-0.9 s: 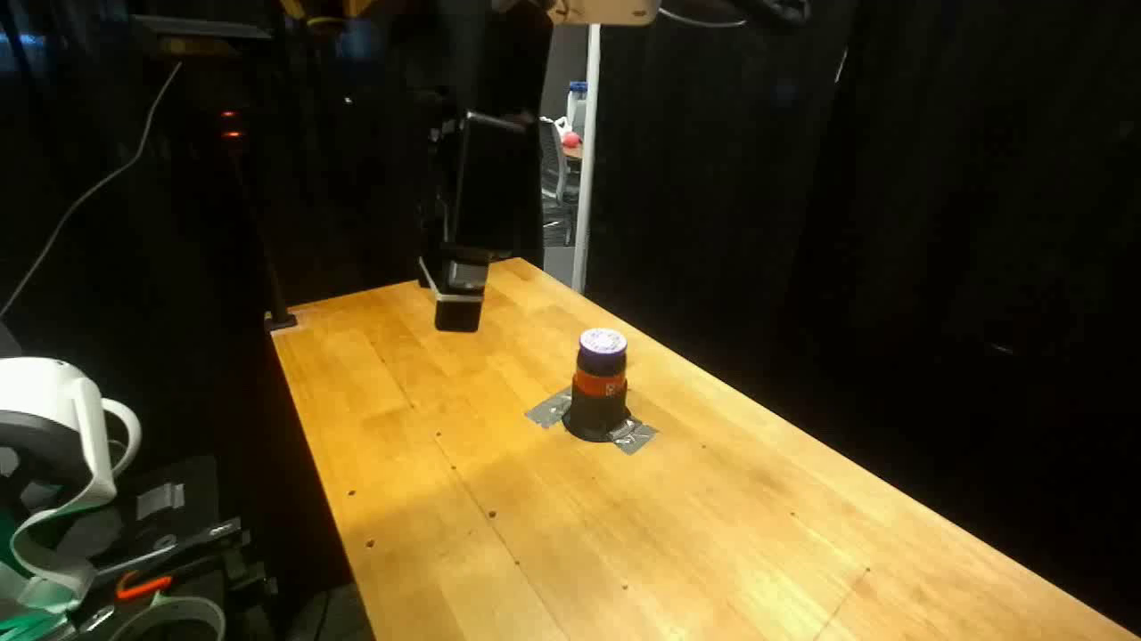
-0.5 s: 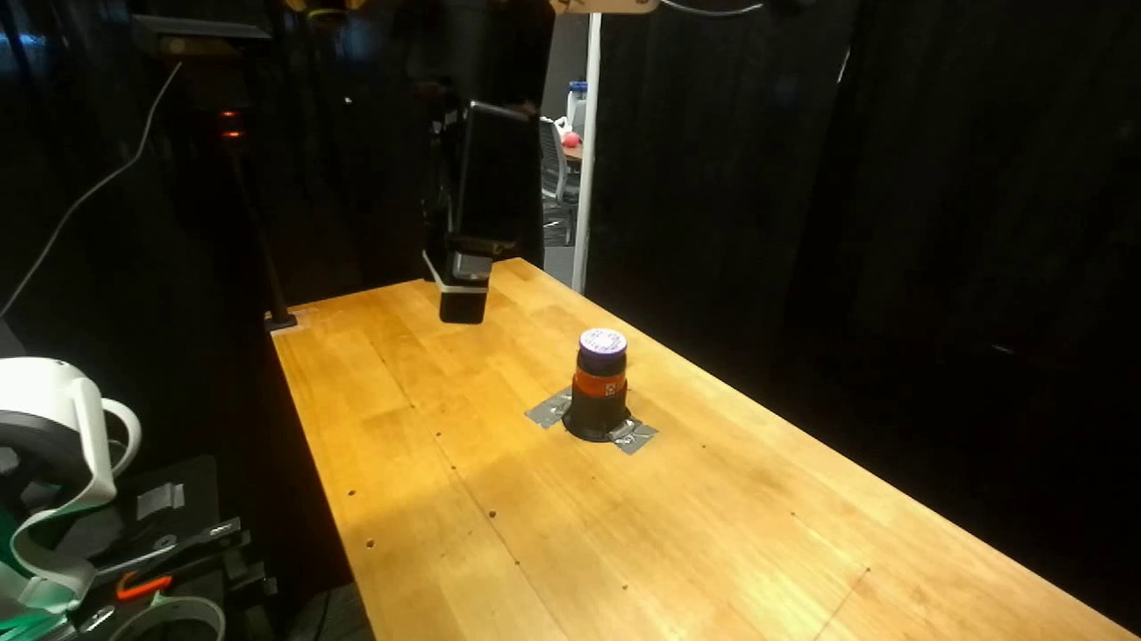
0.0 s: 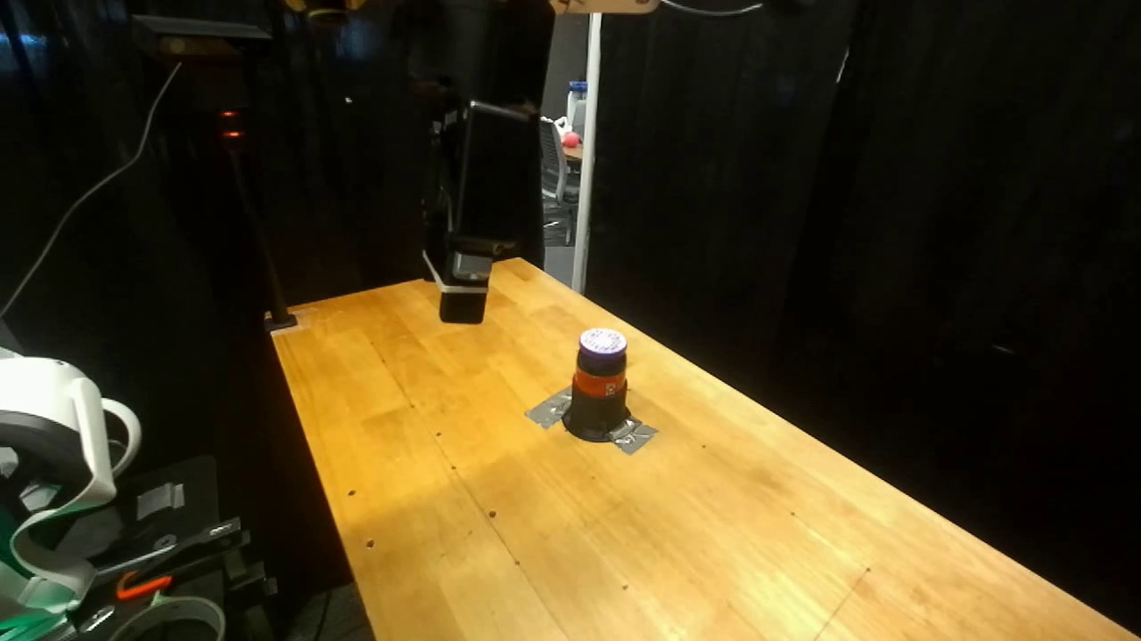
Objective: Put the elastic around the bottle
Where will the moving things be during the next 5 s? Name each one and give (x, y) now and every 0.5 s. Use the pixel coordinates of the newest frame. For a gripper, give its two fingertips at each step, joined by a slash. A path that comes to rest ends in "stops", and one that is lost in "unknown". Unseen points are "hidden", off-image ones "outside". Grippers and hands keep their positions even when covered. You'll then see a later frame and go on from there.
thin elastic band: (453, 276) (453, 276) (458, 274) (498, 255) (569, 250) (617, 261) (635, 289) (623, 323) (613, 340) (614, 349) (625, 353)
gripper: (464, 324)/(442, 286) (464, 324)/(442, 286) (464, 324)/(442, 286) (496, 305)/(462, 278) (597, 277)/(546, 266) (648, 287)/(598, 270) (657, 313)/(616, 290) (642, 350)/(607, 323) (623, 369)/(590, 338) (622, 380)/(590, 348) (643, 380)/(614, 349)

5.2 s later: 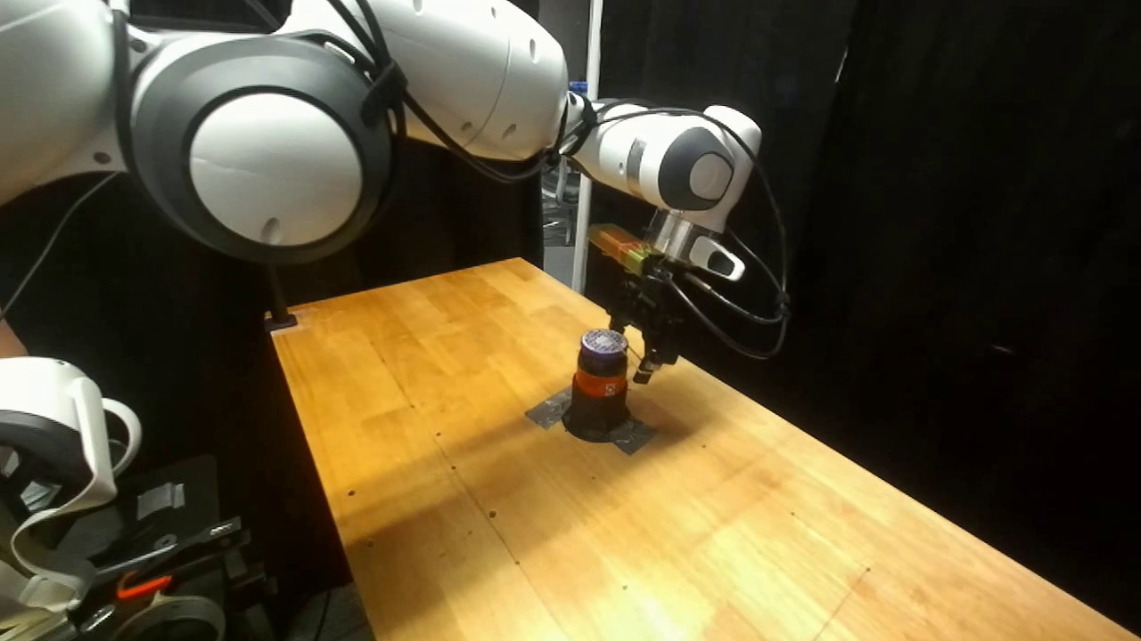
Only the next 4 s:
thin elastic band: (629, 354) (611, 344) (596, 358) (584, 365) (579, 380) (589, 372) (595, 363) stops
gripper: (640, 384)/(611, 352) (621, 376)/(593, 345) (603, 391)/(578, 356) (590, 399)/(570, 360) (571, 424)/(558, 389) (585, 403)/(582, 393) (610, 380)/(609, 375) (592, 361)/(590, 356) (587, 350)/(585, 345)

